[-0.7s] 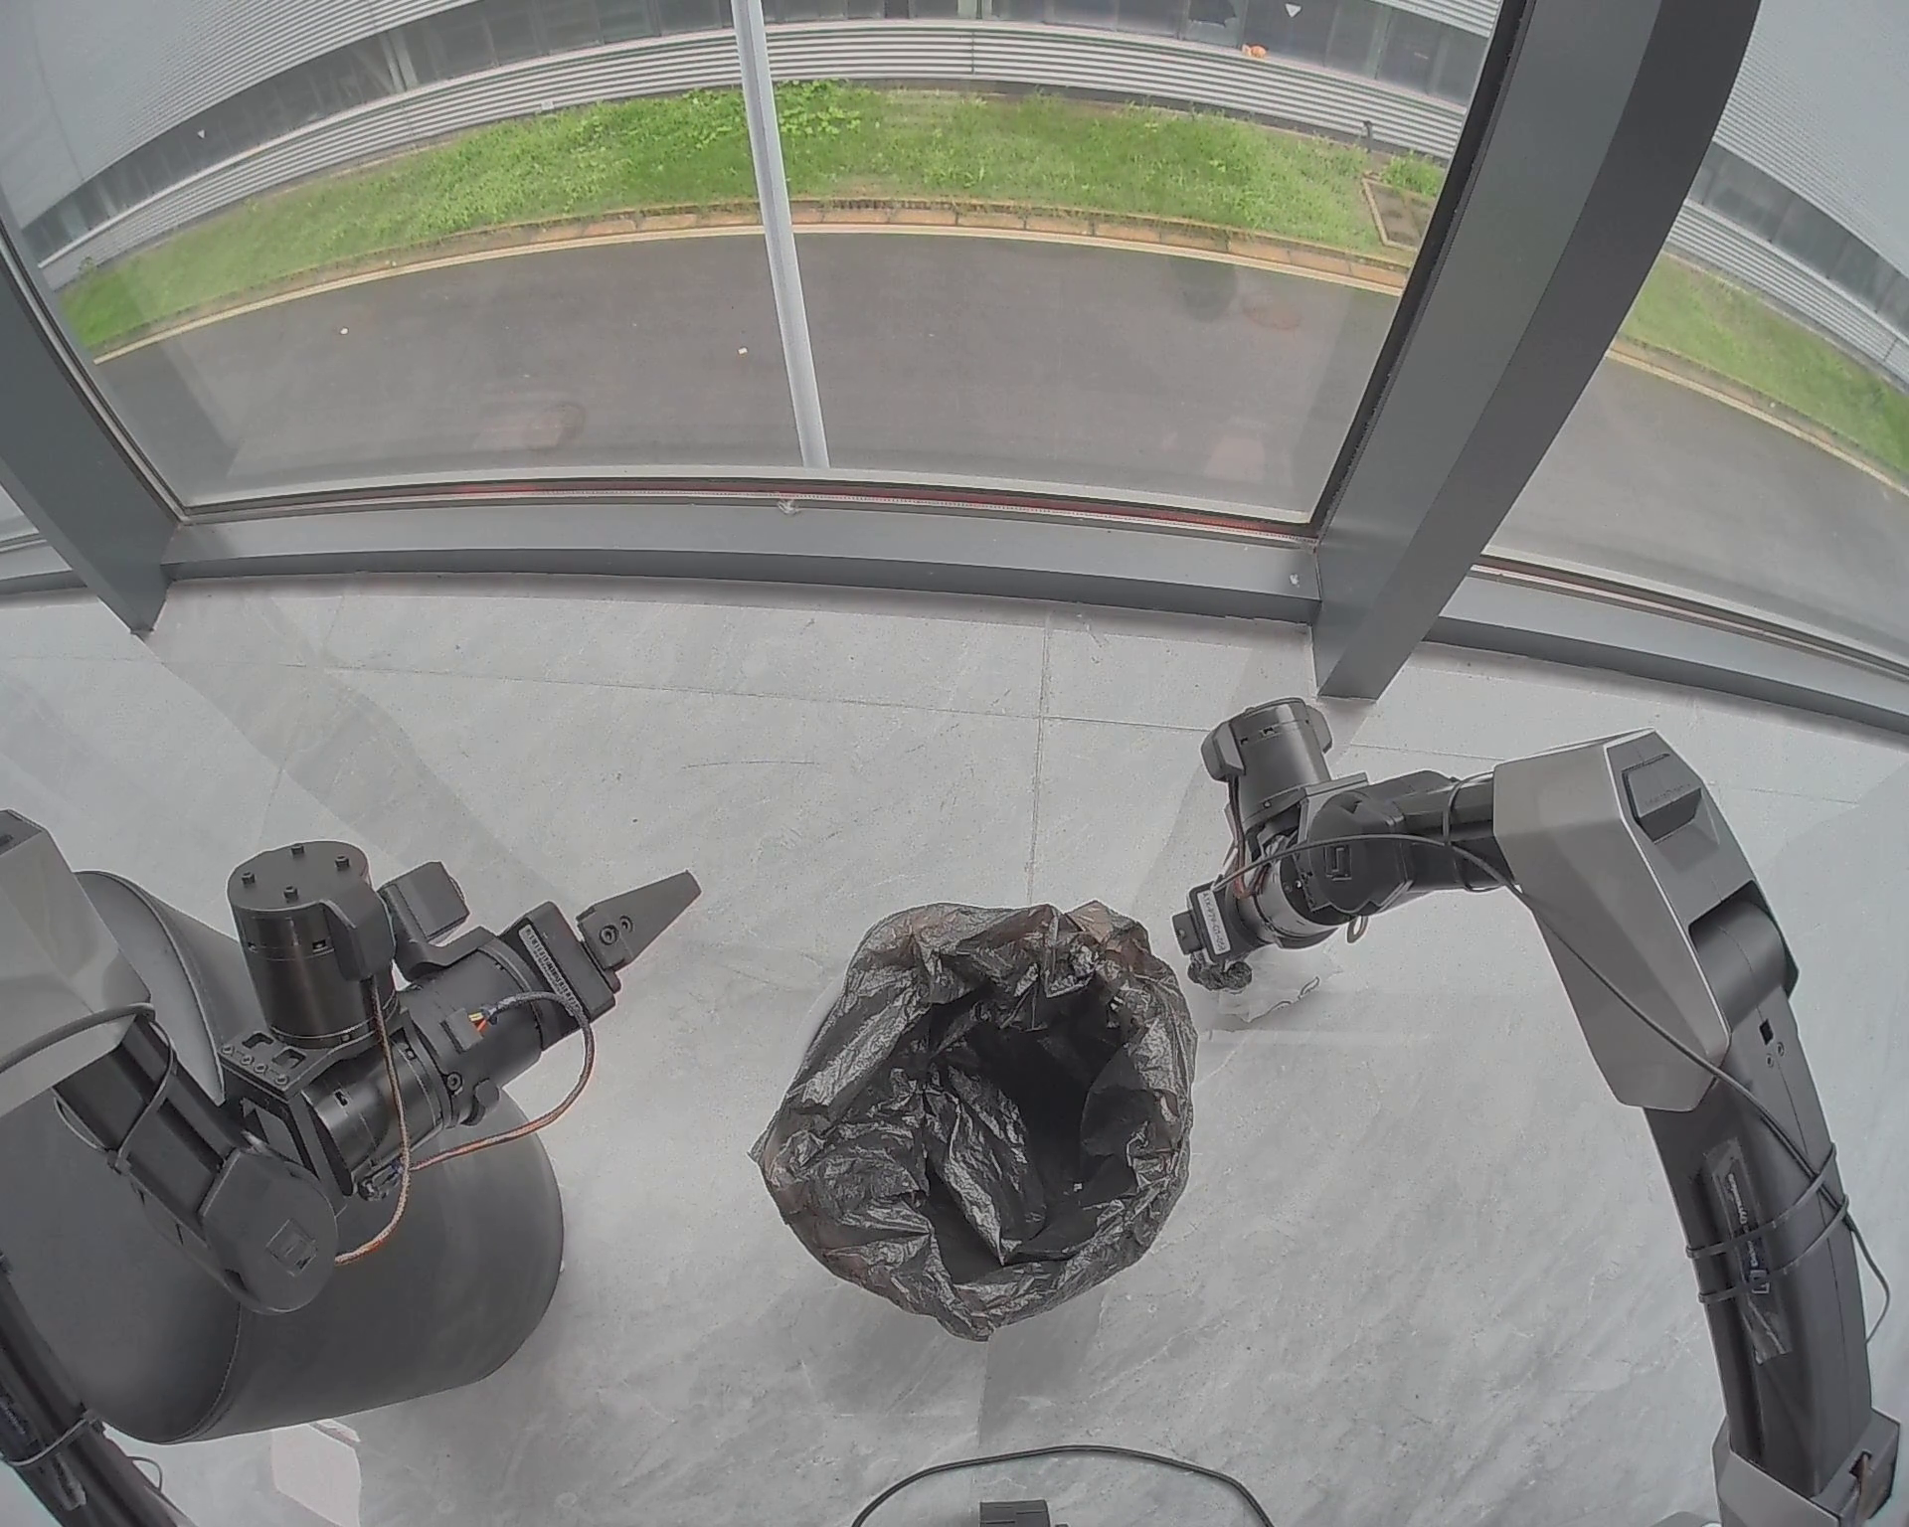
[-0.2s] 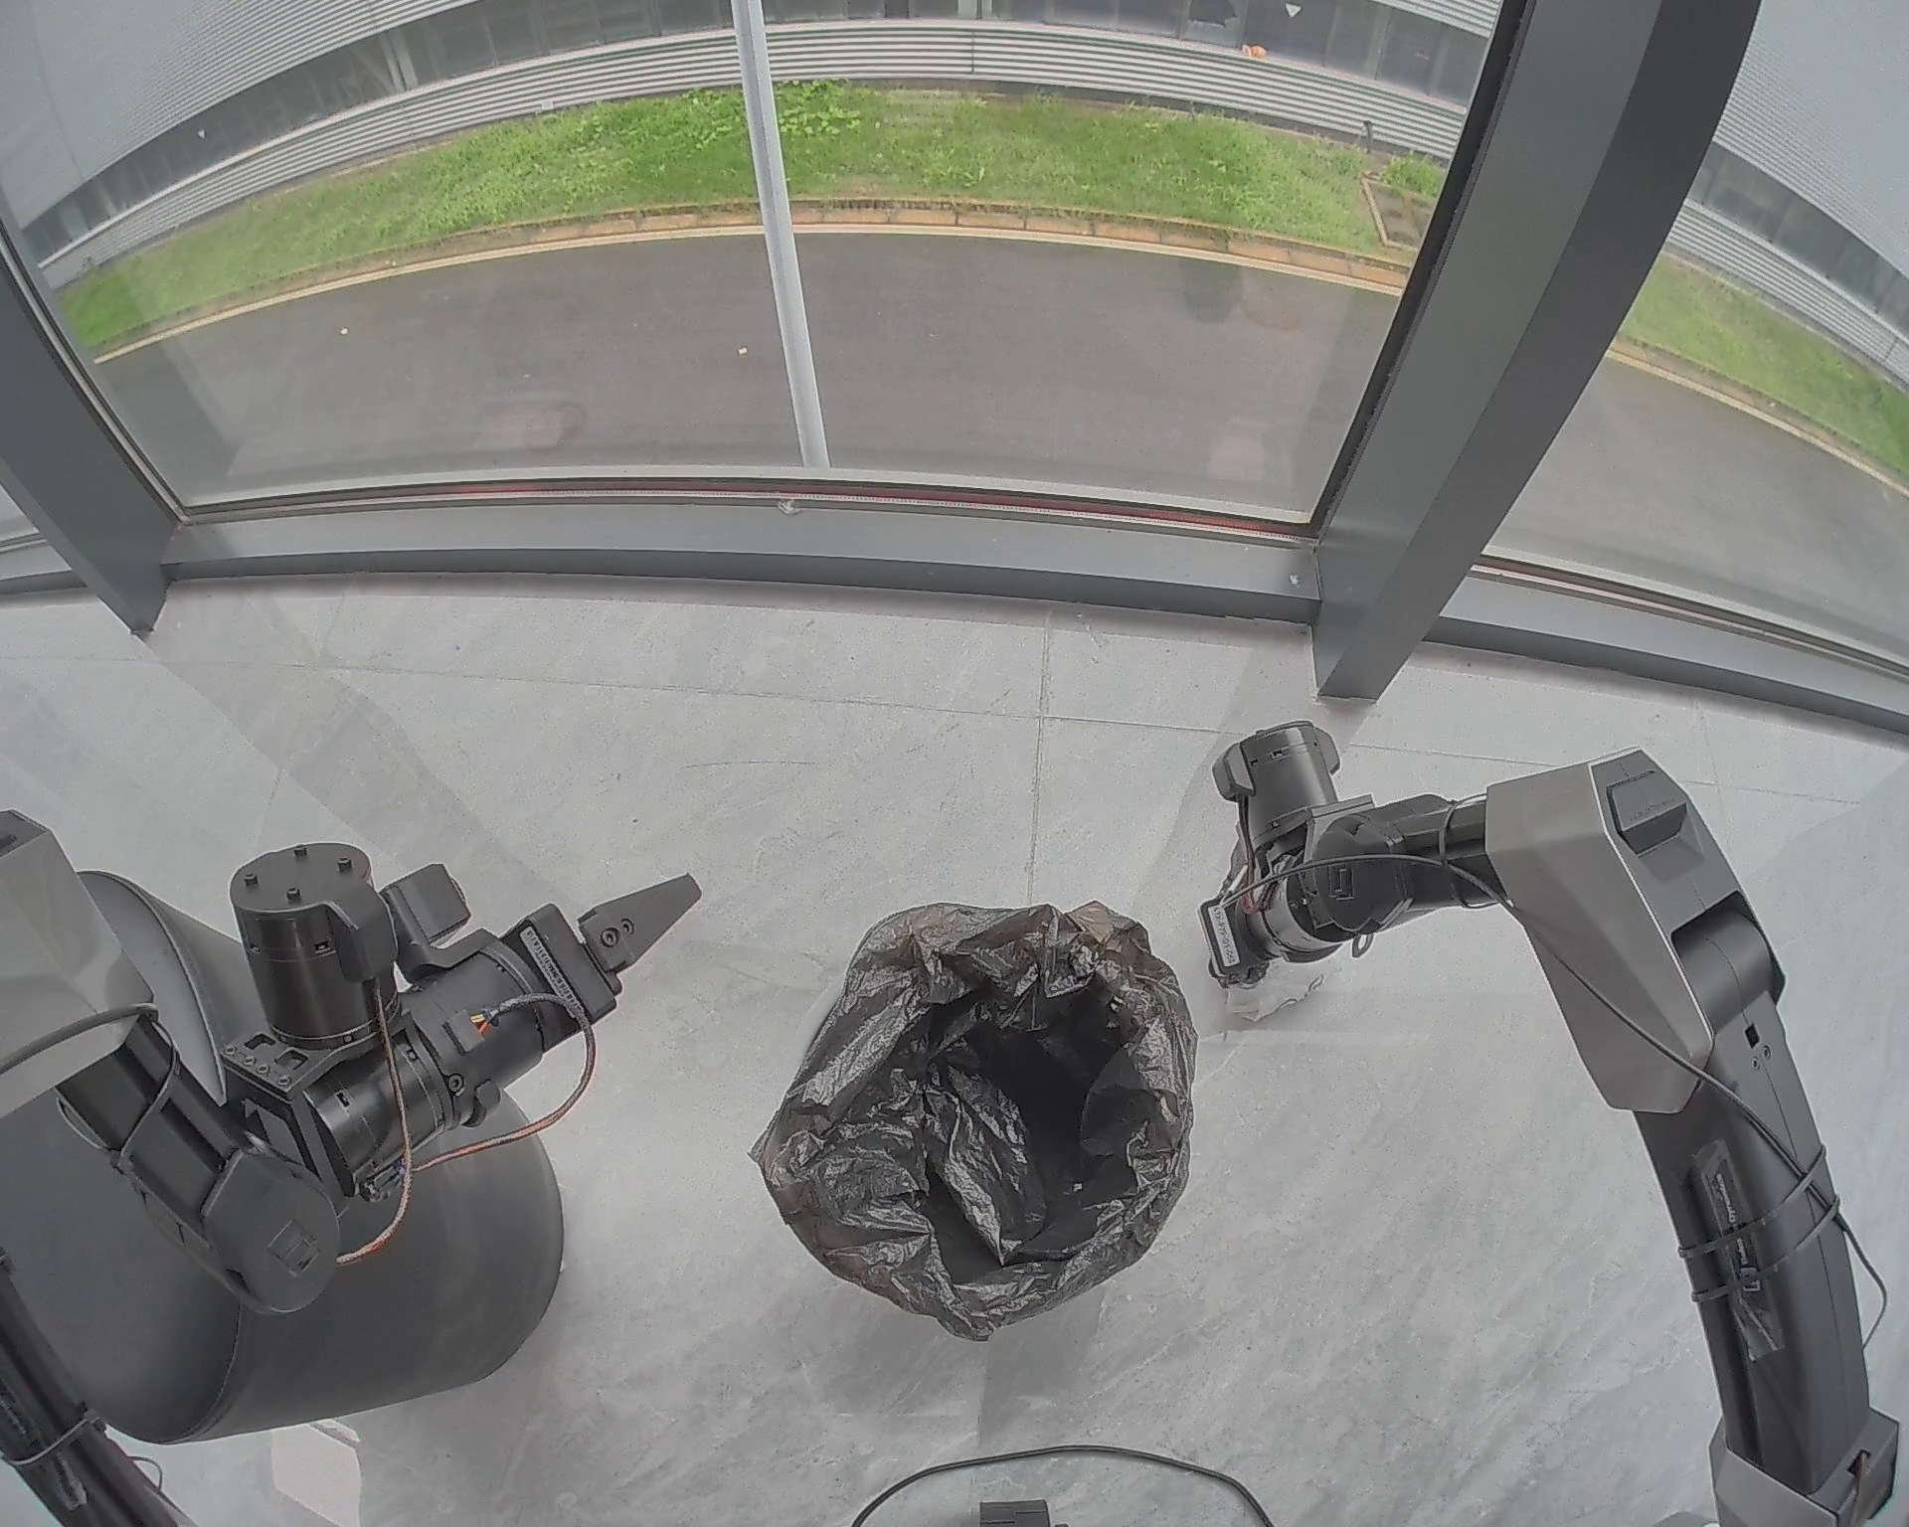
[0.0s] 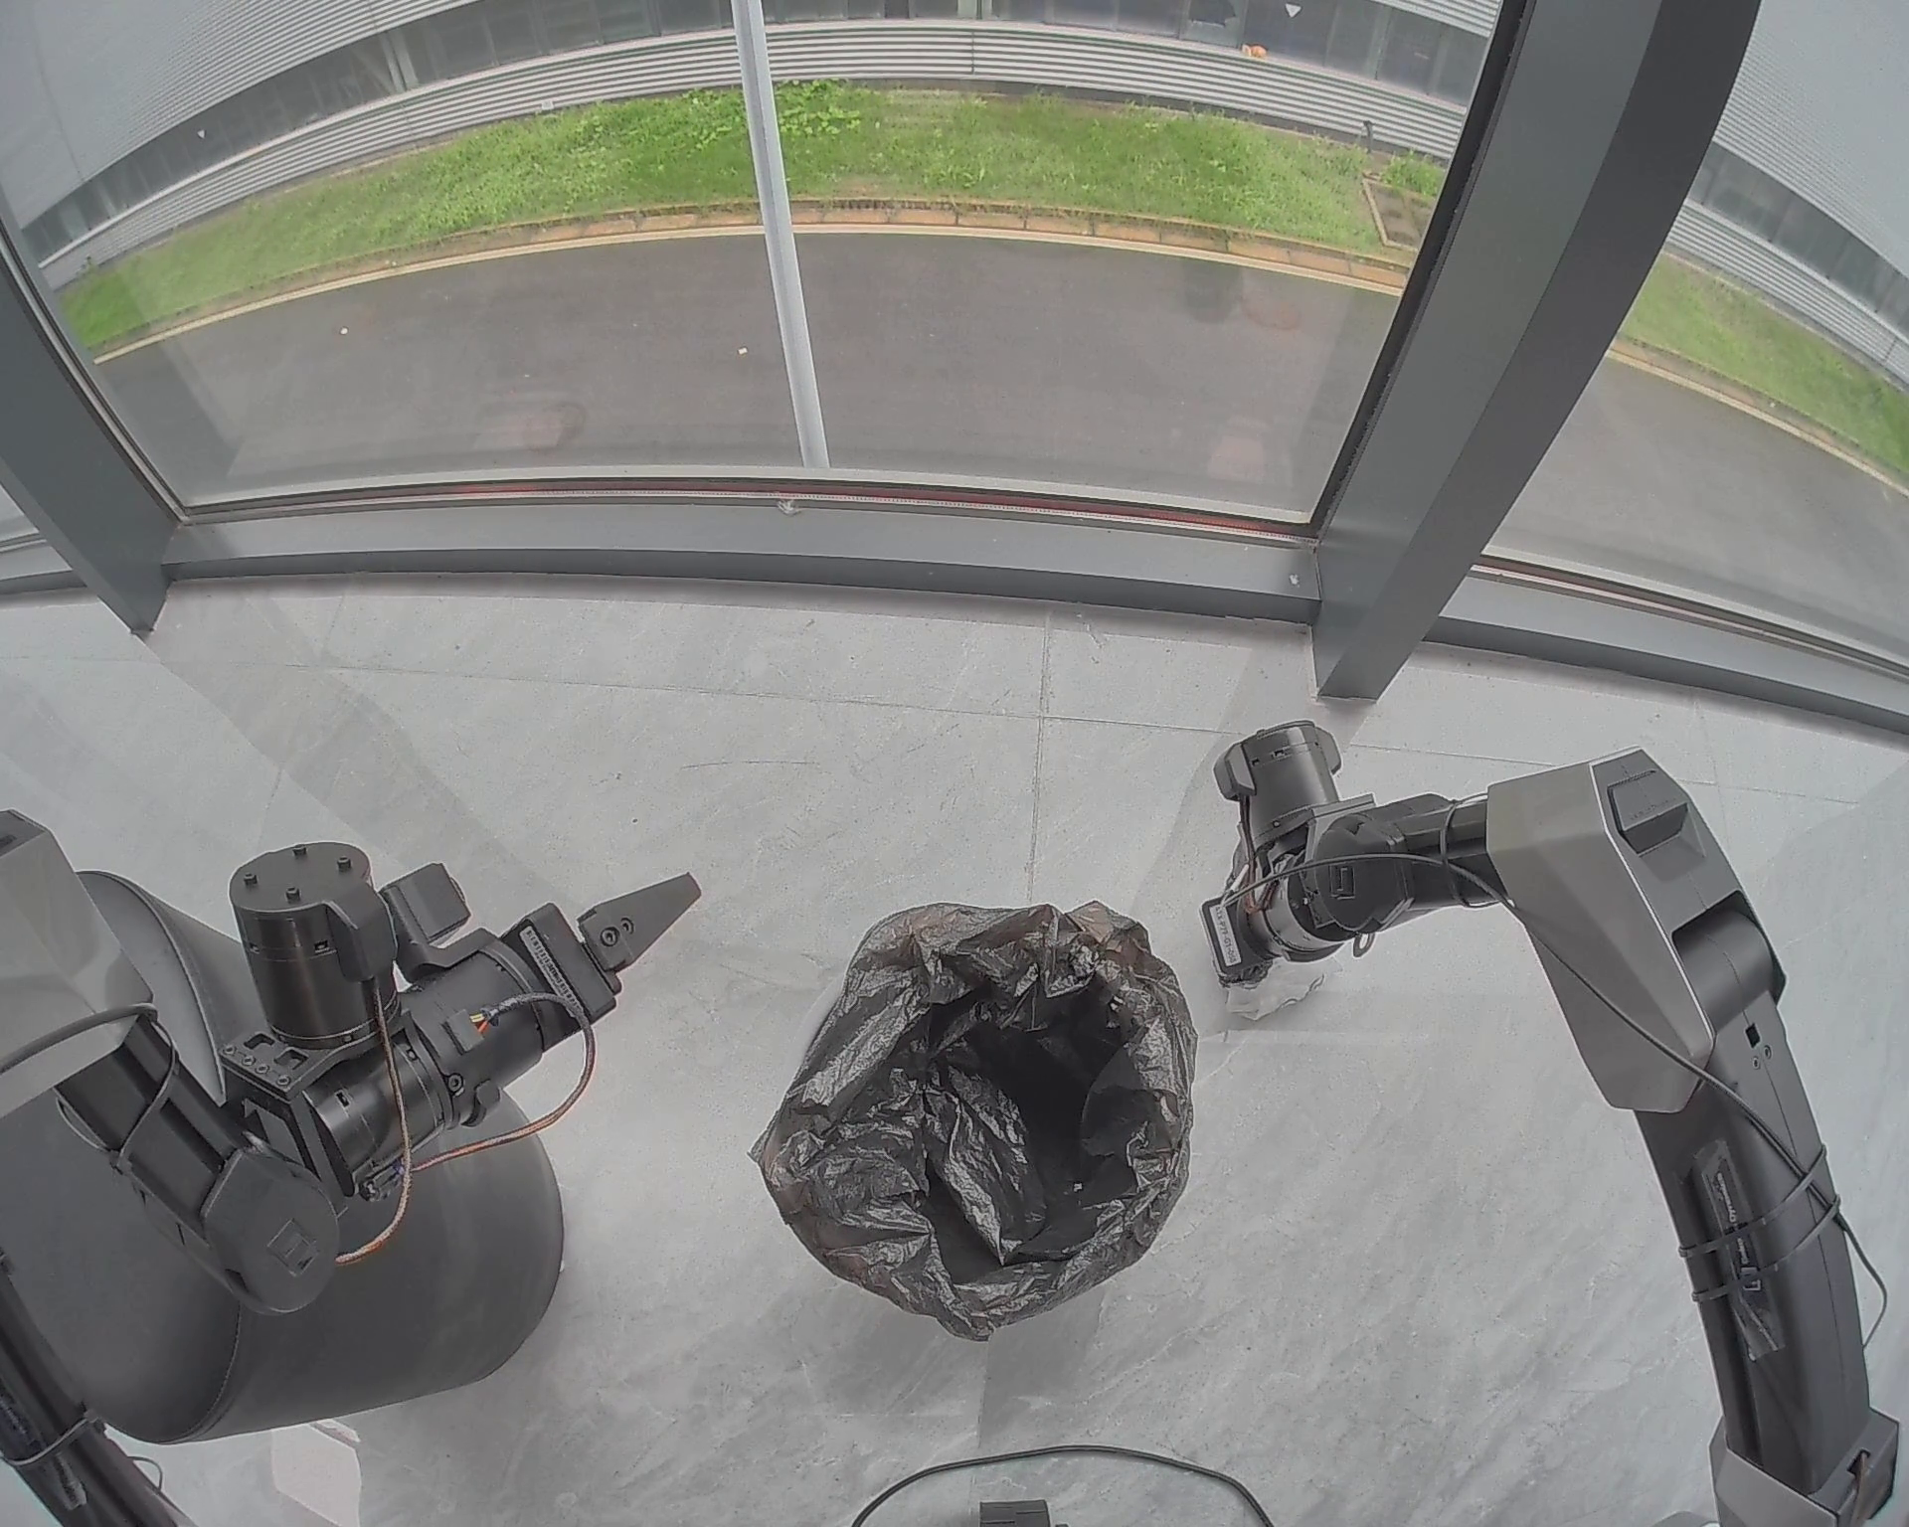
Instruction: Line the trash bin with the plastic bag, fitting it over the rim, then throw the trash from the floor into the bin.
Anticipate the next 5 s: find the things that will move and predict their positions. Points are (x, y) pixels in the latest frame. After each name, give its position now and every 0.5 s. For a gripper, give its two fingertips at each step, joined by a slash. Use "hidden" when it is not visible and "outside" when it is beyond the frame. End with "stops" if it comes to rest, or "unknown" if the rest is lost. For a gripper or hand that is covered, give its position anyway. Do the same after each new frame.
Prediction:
crumpled clear and white plastic packaging: (1271, 972) (1258, 840) (1199, 741) (1170, 878) (1122, 1005) (1034, 1031) (996, 1061) (990, 1095) (984, 1129) (978, 1142) (975, 1144)
robot's right gripper: (1258, 927)/(1264, 925) (1269, 856)/(1277, 853) (1203, 711)/(1212, 706) (1198, 829)/(1210, 823) (1206, 969)/(1218, 970) (1044, 919)/(1055, 921) (980, 1058)/(990, 1058) (1003, 1119)/(1013, 1118) (921, 1139)/(1092, 1123) (907, 1147)/(1077, 1125) (903, 1120)/(1047, 1085)

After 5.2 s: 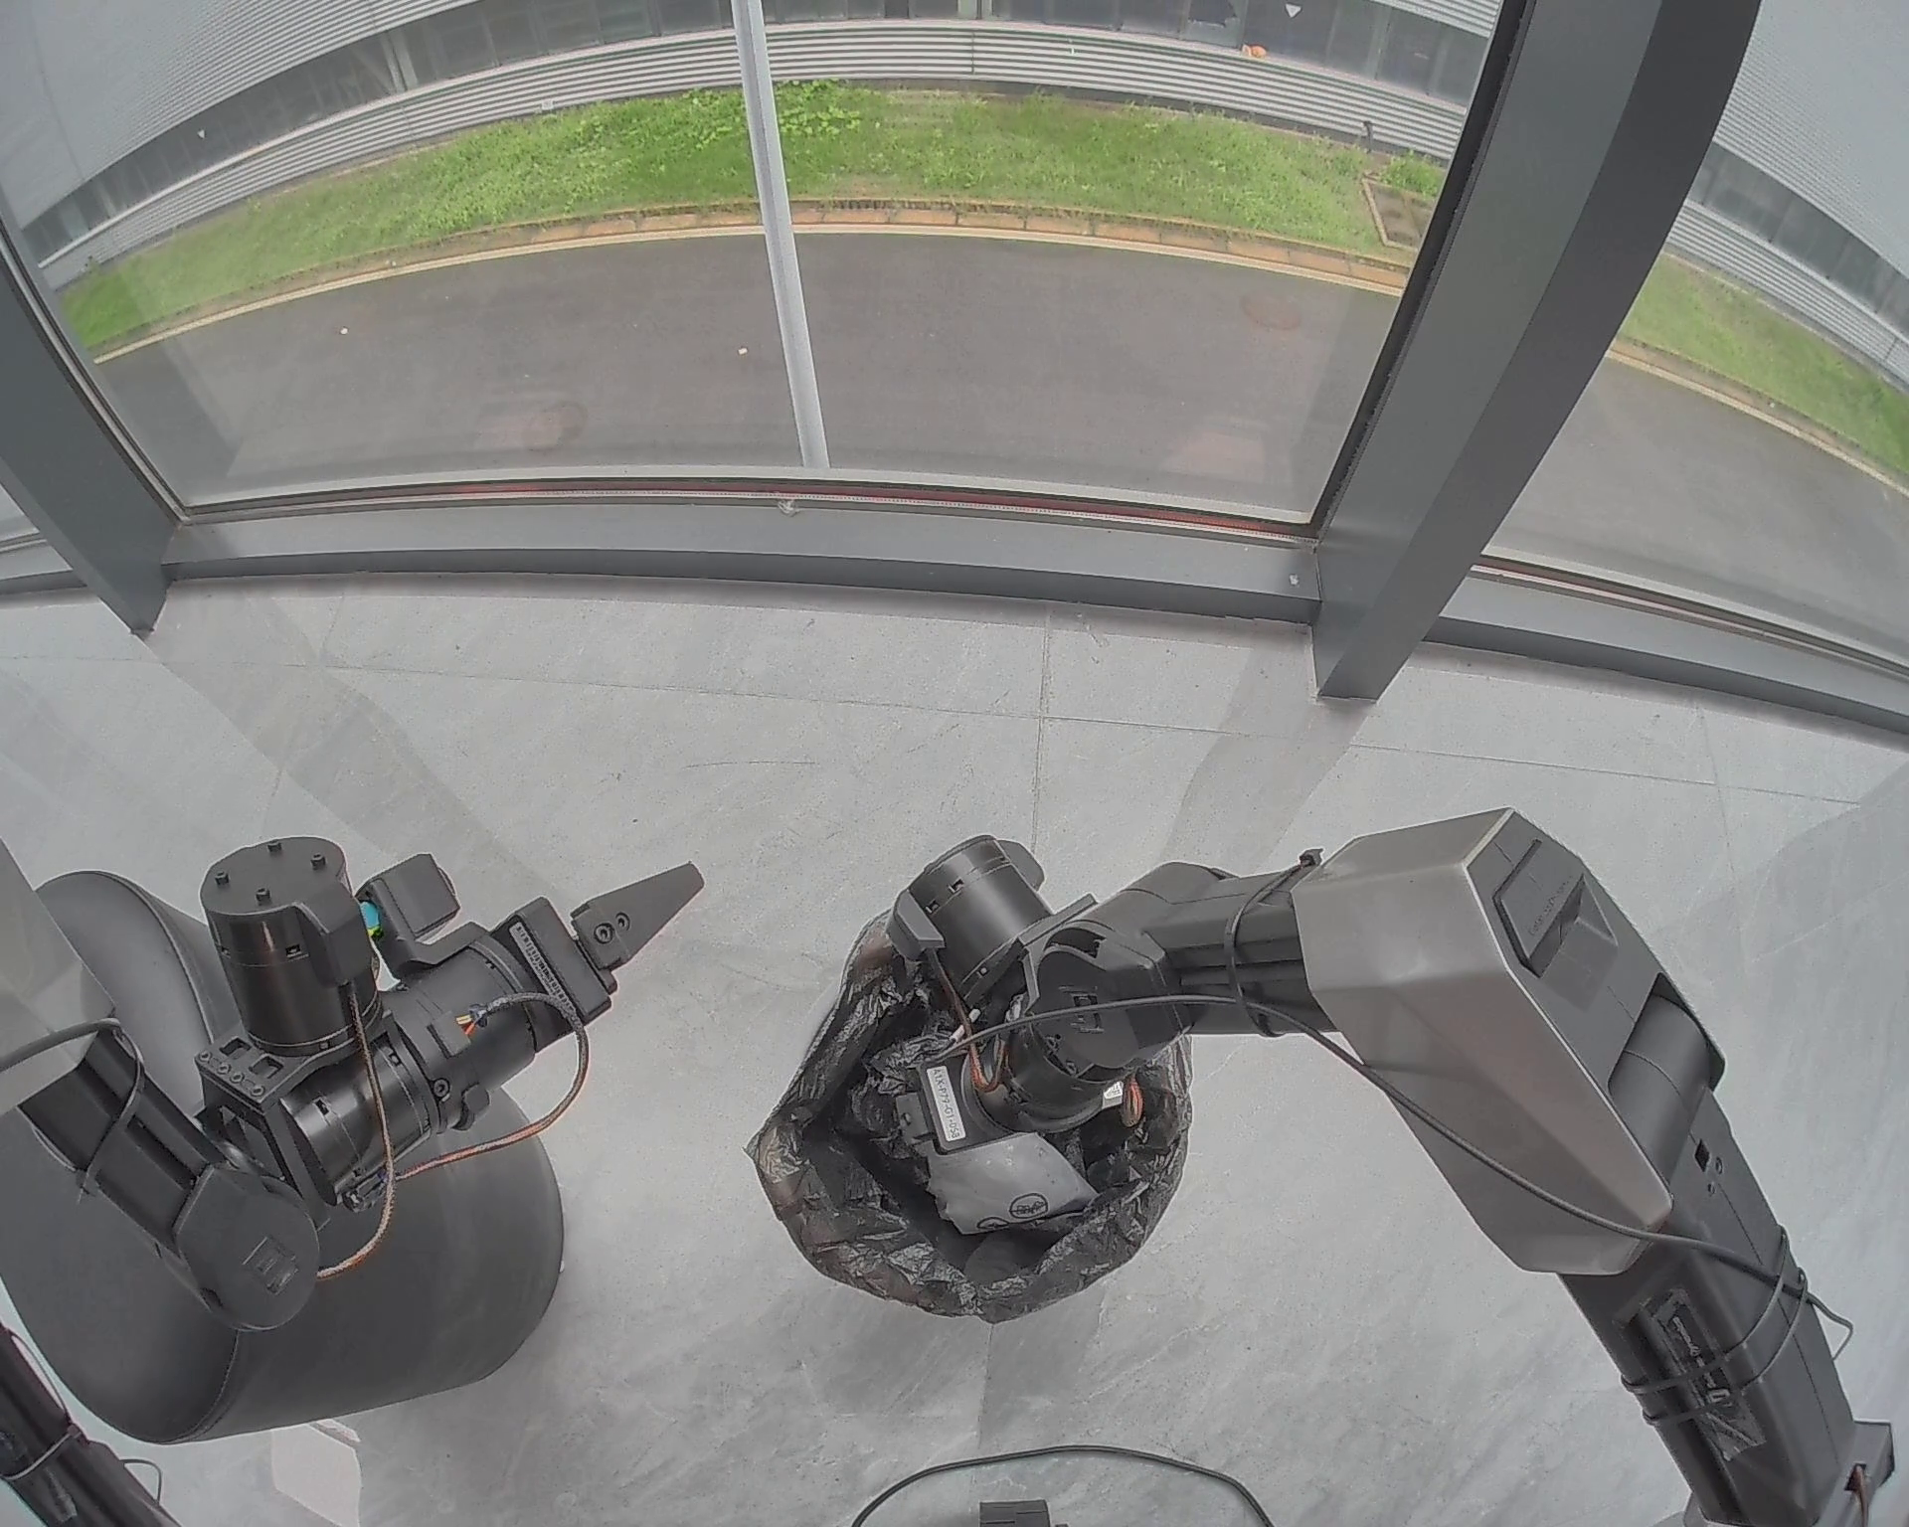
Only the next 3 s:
robot's left gripper: (598, 946)/(697, 884) (572, 910)/(670, 843) (376, 954)/(492, 919) (177, 1176)/(271, 1236) (130, 1295)/(218, 1398) (93, 1364)/(192, 1434) (38, 1283)/(150, 1326)
robot's right gripper: (919, 1130)/(1059, 1095) (918, 1087)/(1075, 1043) (1167, 1139)/(1340, 1022) (1558, 975)/(1741, 888) outside outside outside

